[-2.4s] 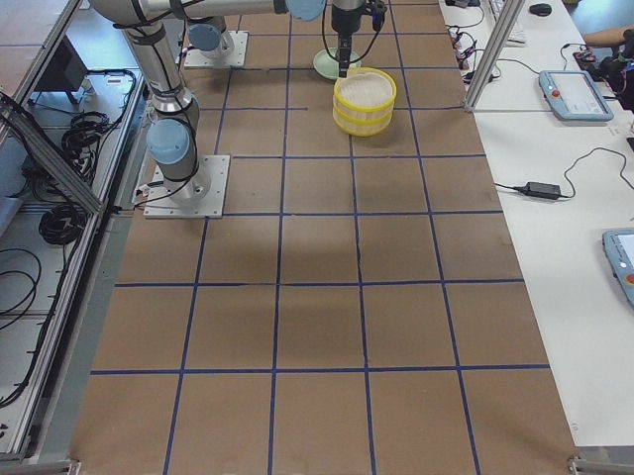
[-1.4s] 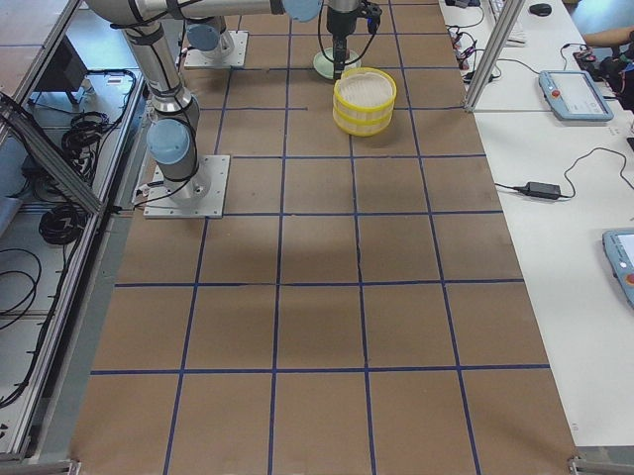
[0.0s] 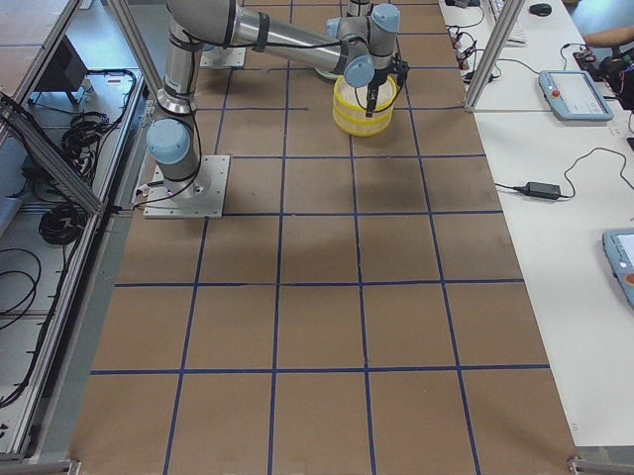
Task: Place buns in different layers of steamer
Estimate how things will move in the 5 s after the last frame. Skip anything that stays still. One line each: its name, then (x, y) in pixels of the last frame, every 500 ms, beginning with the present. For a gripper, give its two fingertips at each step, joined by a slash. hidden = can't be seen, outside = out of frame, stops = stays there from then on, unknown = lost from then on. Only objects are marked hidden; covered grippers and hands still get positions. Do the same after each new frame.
yellow steamer layer: (365, 96) (366, 95) (368, 94) (371, 98) (375, 117) (379, 134) (379, 140) (378, 141) (378, 143) (376, 115) (374, 104)
robot's left gripper: (346, 53)/(350, 63) (346, 58)/(350, 68) (348, 65)/(349, 70) (353, 58)/(354, 59) (356, 53)/(357, 54) (363, 66)/(364, 67) (364, 83)/(368, 84) (364, 71)/(372, 76) (364, 44)/(367, 54) (357, 19)/(359, 31) (352, 5)/(353, 17)
robot's right gripper: (370, 101)/(368, 115) (368, 110)/(367, 119) (367, 114)/(367, 116) (372, 109)/(372, 111) (384, 139)/(384, 140) (385, 152)/(385, 154) (386, 157)/(386, 159) (384, 160)/(385, 162) (383, 161)/(384, 163) (380, 136)/(380, 138) (372, 113)/(372, 115)

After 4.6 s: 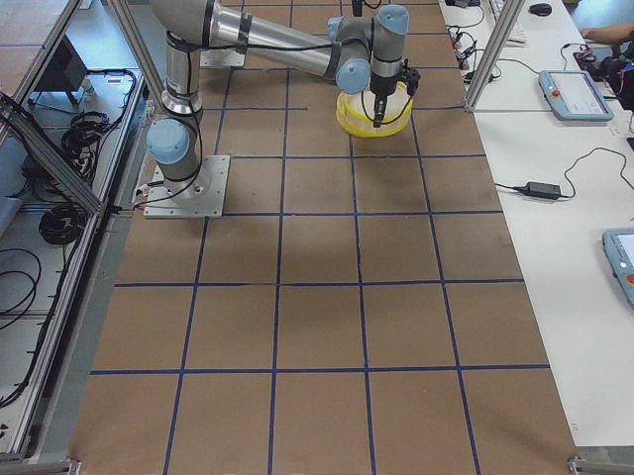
robot's left gripper: (356, 15)/(358, 28) (349, 2)/(351, 15) (345, 7)/(345, 20) (342, 20)/(343, 32) (343, 27)/(344, 39) (344, 28)/(345, 40) (344, 29)/(345, 41) (344, 29)/(346, 41) (343, 38)/(345, 50) (342, 46)/(343, 59) (339, 51)/(340, 60)
robot's right gripper: (377, 127)/(377, 128) (371, 111)/(370, 113) (367, 112)/(366, 113) (364, 114)/(363, 115) (363, 114)/(363, 116) (364, 112)/(363, 117) (370, 91)/(368, 105) (369, 79)/(368, 96) (364, 78)/(363, 96) (362, 81)/(361, 99) (362, 82)/(362, 101)

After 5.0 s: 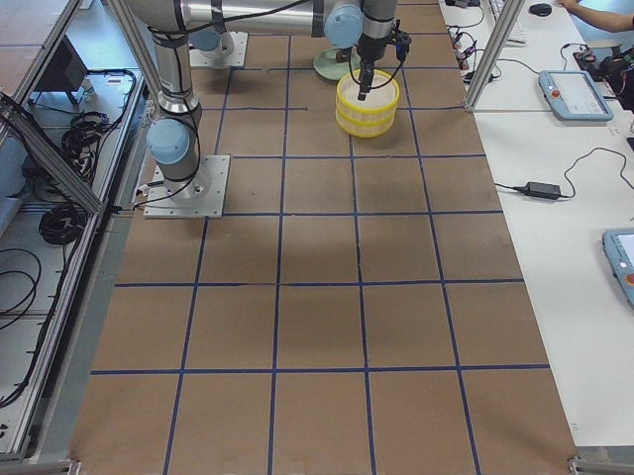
brown bun: (343, 55) hidden hidden hidden (365, 94) (364, 101) stops
robot's left gripper: (339, 52)/(340, 59) (348, 40)/(348, 42) (359, 31)/(359, 32) (368, 60)/(368, 61) (364, 65)/(369, 69) (363, 29)/(366, 39) outside outside outside outside/(334, 2) outside/(335, 5)

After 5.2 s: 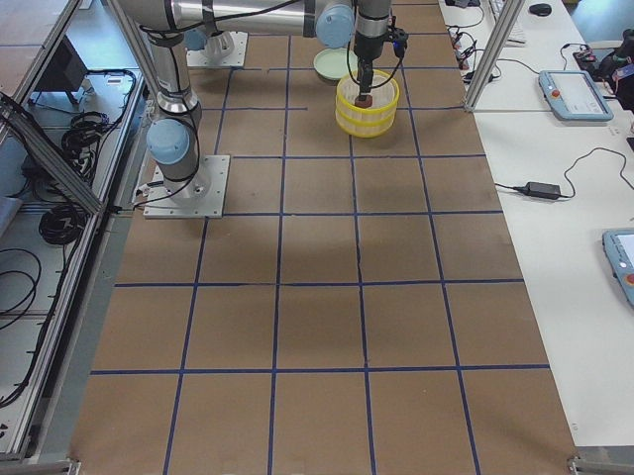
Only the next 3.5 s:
robot's left gripper: outside/(333, 3) outside/(331, 0) outside/(328, 1) outside outside outside outside outside
robot's right gripper: (360, 82)/(362, 101) (361, 86)/(363, 105) (361, 87)/(364, 106) (360, 91)/(362, 110) (362, 95)/(364, 114) (361, 96)/(363, 115) (362, 93)/(364, 113) (359, 74)/(360, 94)

